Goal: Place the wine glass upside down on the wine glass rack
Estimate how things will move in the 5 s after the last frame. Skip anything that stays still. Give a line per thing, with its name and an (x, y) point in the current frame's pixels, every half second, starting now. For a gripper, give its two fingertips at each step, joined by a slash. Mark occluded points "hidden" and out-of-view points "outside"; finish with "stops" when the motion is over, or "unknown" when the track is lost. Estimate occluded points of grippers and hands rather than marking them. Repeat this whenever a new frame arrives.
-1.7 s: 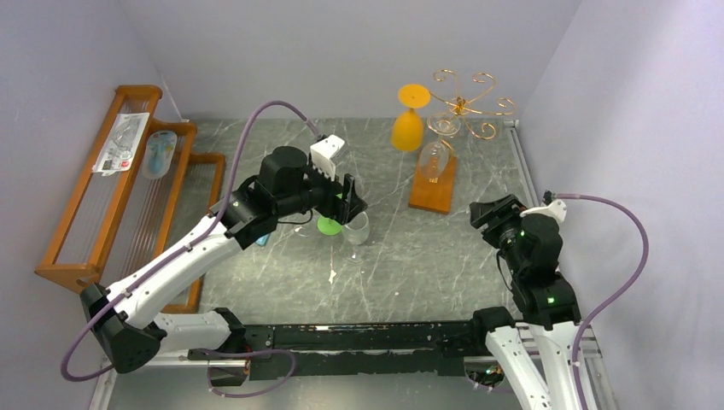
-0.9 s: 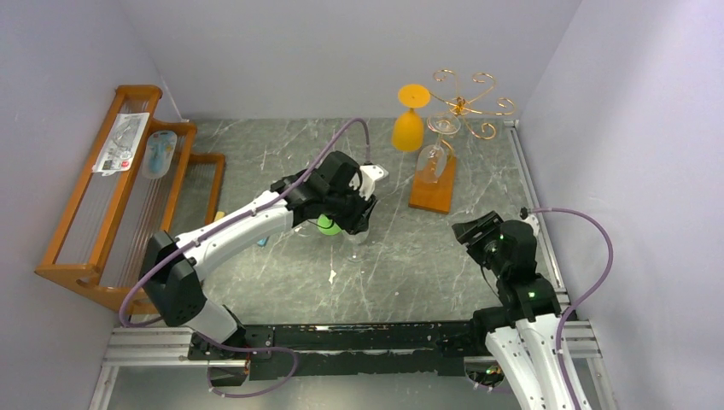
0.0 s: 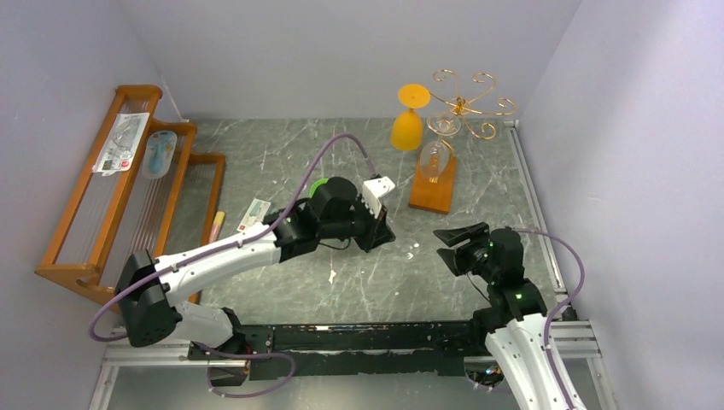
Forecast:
clear wine glass: (391, 238) (407, 240) (417, 239) (419, 238) (420, 236) (424, 234) (434, 210) (453, 192) (469, 173) (489, 165) (484, 161)
robot's left gripper: (394, 236)/(394, 237) (416, 238)/(417, 239) (421, 240)/(421, 241) (420, 242)/(421, 242) (420, 245)/(420, 246) (394, 234)/(416, 255) (393, 195)/(413, 214) (385, 191)/(403, 204) (375, 192)/(394, 203) (372, 191)/(390, 201) (370, 189)/(388, 199)
robot's right gripper: (436, 232)/(439, 249) (433, 233)/(431, 246) (433, 230)/(430, 241) (431, 231)/(429, 236) (428, 230)/(428, 230) (440, 219)/(440, 219) (441, 199)/(441, 199) (462, 175)/(462, 175) (471, 159)/(471, 159) (499, 153)/(499, 153) (490, 147)/(490, 147)

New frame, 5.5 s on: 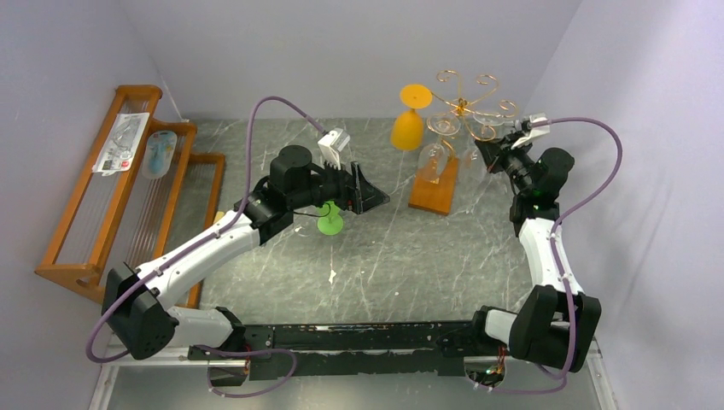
green wine glass: (328, 205) (328, 205) (328, 205) (328, 205) (328, 205) (328, 205) (328, 205) (335, 205) (344, 205) (368, 209) (405, 206)
robot's left gripper: (370, 189)/(388, 197) (370, 189)/(388, 198) (369, 188)/(387, 197) (367, 190)/(385, 198) (356, 193)/(377, 202) (334, 192)/(359, 204) (328, 198)/(351, 208) (334, 195)/(354, 203) (350, 199)/(351, 199) (374, 208)/(374, 208) (402, 210)/(403, 211)
robot's right gripper: (479, 138)/(480, 138) (469, 144)/(469, 143) (472, 148)/(472, 148) (482, 148)/(482, 148) (480, 151)/(489, 149) (479, 154)/(501, 152) (492, 182)/(505, 192) (485, 202)/(491, 216) (469, 218)/(474, 230) (457, 219)/(462, 232) (460, 208)/(458, 224)

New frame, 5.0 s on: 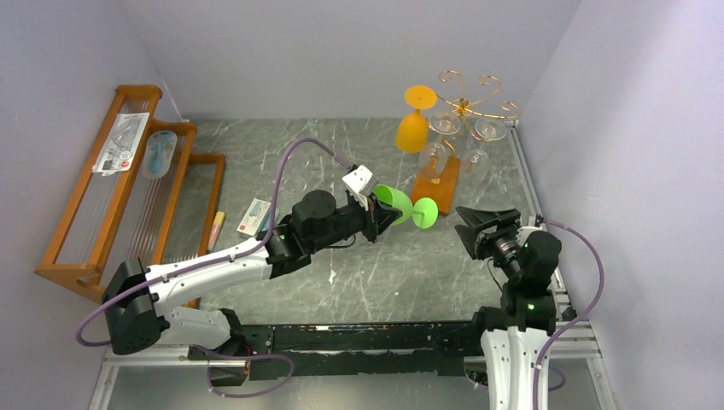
green wine glass: (403, 207) (421, 196) (435, 207) (441, 211) (443, 210) (452, 209) (467, 208) (466, 215) (463, 222) (462, 220) (448, 220)
robot's left gripper: (401, 211)/(402, 211) (420, 207)/(420, 207) (436, 221)/(436, 221) (443, 226)/(443, 227) (445, 227)/(445, 228) (411, 217)/(432, 239) (422, 178)/(441, 194) (455, 203)/(464, 199) (456, 207)/(460, 201) (458, 207)/(458, 207) (436, 199)/(436, 199)
robot's right gripper: (459, 209)/(458, 225) (465, 208)/(459, 225) (466, 203)/(460, 217) (461, 205)/(458, 212) (458, 205)/(458, 206) (475, 192)/(475, 192) (487, 184)/(487, 184) (475, 195)/(475, 195) (464, 204)/(464, 204) (460, 210)/(461, 209) (453, 217)/(470, 205)

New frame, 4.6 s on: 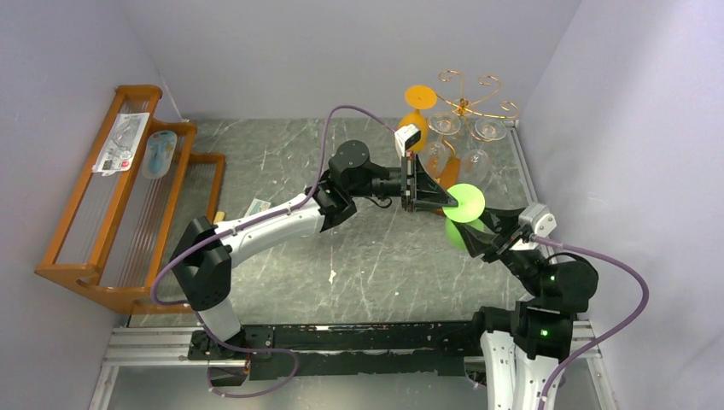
green wine glass: (463, 219) (441, 220) (435, 221) (434, 221) (445, 220) (494, 231) (531, 194) (541, 143) (518, 105) (504, 107) (496, 111)
robot's left gripper: (456, 204)/(456, 204) (432, 207)/(432, 207) (428, 213)/(429, 212) (428, 213)/(429, 213) (425, 218)/(430, 215) (389, 214)/(401, 224) (364, 209)/(382, 224) (357, 203)/(374, 220) (355, 199)/(374, 216) (349, 197)/(370, 213) (343, 196)/(365, 210)
robot's right gripper: (455, 216)/(468, 204) (458, 213)/(472, 207) (453, 210)/(459, 215) (446, 211)/(448, 214) (447, 210)/(447, 210) (485, 211)/(485, 211) (540, 187)/(540, 187) (555, 114)/(555, 114) (519, 83)/(519, 83) (502, 90)/(502, 90) (504, 93)/(504, 93)

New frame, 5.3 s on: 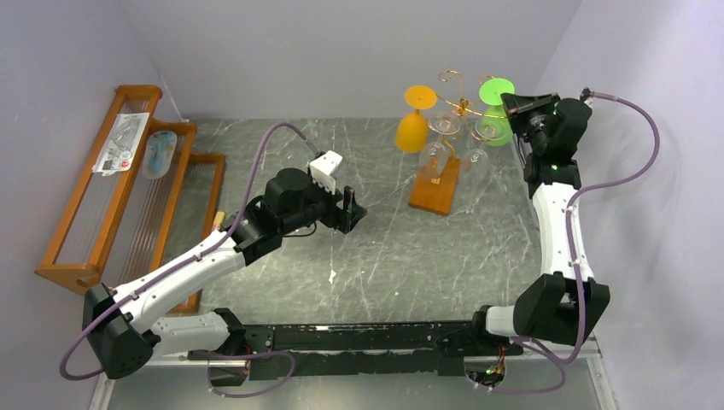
green wine glass: (494, 113) (505, 122) (508, 127) (505, 130) stops
clear champagne flute: hidden hidden hidden hidden (299, 196) (299, 196) (299, 196) (299, 196) (299, 196) (307, 201) (349, 218)
robot's left gripper: (343, 196)/(365, 210) (342, 196)/(364, 211) (342, 197)/(364, 211) (340, 195)/(362, 209) (340, 195)/(362, 209) (326, 177)/(353, 190) (295, 185)/(319, 192) (291, 186)/(310, 193) (299, 185)/(312, 189) (317, 191)/(318, 192) (349, 199)/(350, 199)
robot's right gripper: (504, 95)/(504, 95) (510, 107)/(510, 107) (521, 103)/(521, 103) (519, 96)/(521, 108) (528, 103)/(533, 119) (529, 138)/(538, 150) (485, 212)/(492, 219) (474, 224)/(481, 231) (470, 233)/(476, 240) (466, 236)/(472, 242) (449, 236)/(453, 250)

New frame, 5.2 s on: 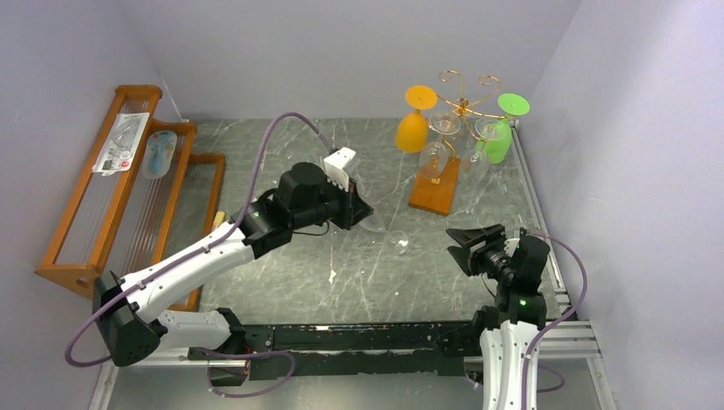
clear champagne flute: (376, 227) (416, 239) (427, 236) (431, 236) (435, 236) (436, 237) (446, 234) (455, 224) stops
robot's left gripper: (371, 209)/(372, 209) (411, 229)/(412, 229) (427, 230)/(427, 230) (433, 232)/(434, 232) (436, 236)/(436, 237) (404, 233)/(427, 256) (417, 219)/(439, 248) (440, 210)/(460, 235) (429, 195)/(445, 200) (442, 212)/(448, 206) (443, 217)/(445, 215)
robot's right gripper: (449, 231)/(450, 247) (451, 234)/(449, 250) (450, 235)/(447, 251) (450, 231)/(446, 244) (449, 231)/(449, 231) (457, 227)/(457, 227) (470, 209)/(470, 209) (453, 213)/(453, 213) (450, 215)/(450, 215) stops

